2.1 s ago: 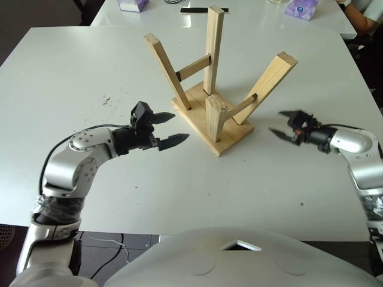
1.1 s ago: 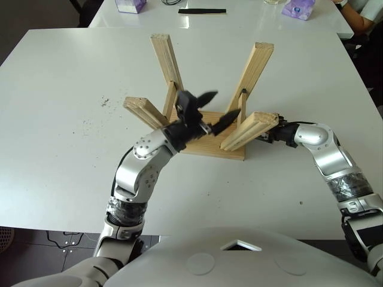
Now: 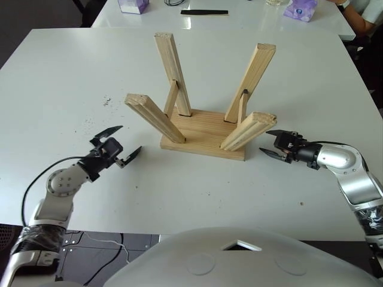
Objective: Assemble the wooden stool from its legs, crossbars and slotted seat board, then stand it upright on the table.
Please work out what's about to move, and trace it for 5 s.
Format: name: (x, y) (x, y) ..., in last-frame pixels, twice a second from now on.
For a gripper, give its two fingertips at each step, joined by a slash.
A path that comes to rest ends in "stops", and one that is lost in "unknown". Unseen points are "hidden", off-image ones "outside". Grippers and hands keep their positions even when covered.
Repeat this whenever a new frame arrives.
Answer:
wooden stool: (203, 111) (223, 109) (224, 110) (193, 112) (166, 112) (165, 107) (184, 122) (189, 131) (193, 138) (190, 137) (188, 136)
left gripper: (123, 126)/(142, 146) (141, 121)/(162, 140) (155, 111)/(176, 135) (152, 109)/(168, 123) (147, 108)/(159, 110) (152, 107)/(163, 107) (173, 124)/(182, 131) (172, 126)/(176, 132) (166, 127)/(168, 133) (143, 125)/(148, 134) (129, 137)/(139, 154)
right gripper: (266, 132)/(259, 148) (265, 140)/(259, 157) (273, 134)/(268, 152) (263, 129)/(260, 152) (250, 129)/(248, 157) (251, 126)/(250, 153) (252, 126)/(252, 151) (257, 125)/(256, 149) (262, 124)/(260, 146) (266, 123)/(263, 144) (265, 137)/(262, 157)

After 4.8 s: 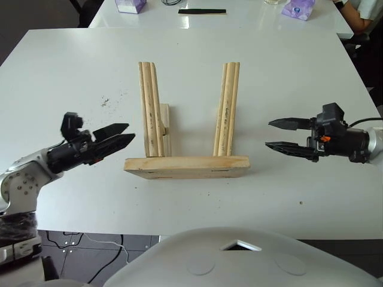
wooden stool: (188, 136) (189, 136) (189, 135) (184, 130) (180, 125) (195, 117) (219, 97) (234, 83) (203, 77) stops
left gripper: (129, 124)/(135, 135) (130, 157)/(144, 182) (142, 148)/(154, 175) (148, 161)/(157, 175) (151, 167)/(160, 175) (162, 158)/(171, 166) (174, 129)/(185, 136) (175, 75)/(177, 60) (149, 74)/(146, 56) (146, 81)/(148, 61) (124, 63)/(128, 46)
right gripper: (268, 123)/(265, 143) (259, 158)/(257, 177) (241, 158)/(236, 177) (235, 166)/(234, 174) (239, 160)/(237, 171) (256, 143)/(250, 159) (285, 127)/(274, 140) (291, 125)/(279, 137) (291, 128)/(279, 139) (289, 129)/(277, 140) (287, 127)/(275, 138)

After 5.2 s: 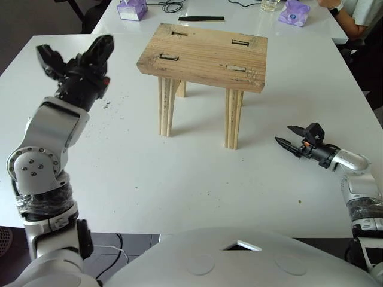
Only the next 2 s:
left gripper: (108, 50)/(111, 35) (113, 106)/(132, 104) (116, 113)/(138, 114) (118, 109)/(141, 109) (120, 105)/(143, 105)
right gripper: (287, 126)/(275, 137) (291, 107)/(274, 110) (293, 99)/(275, 100) (294, 93)/(276, 95) (296, 88)/(278, 89)

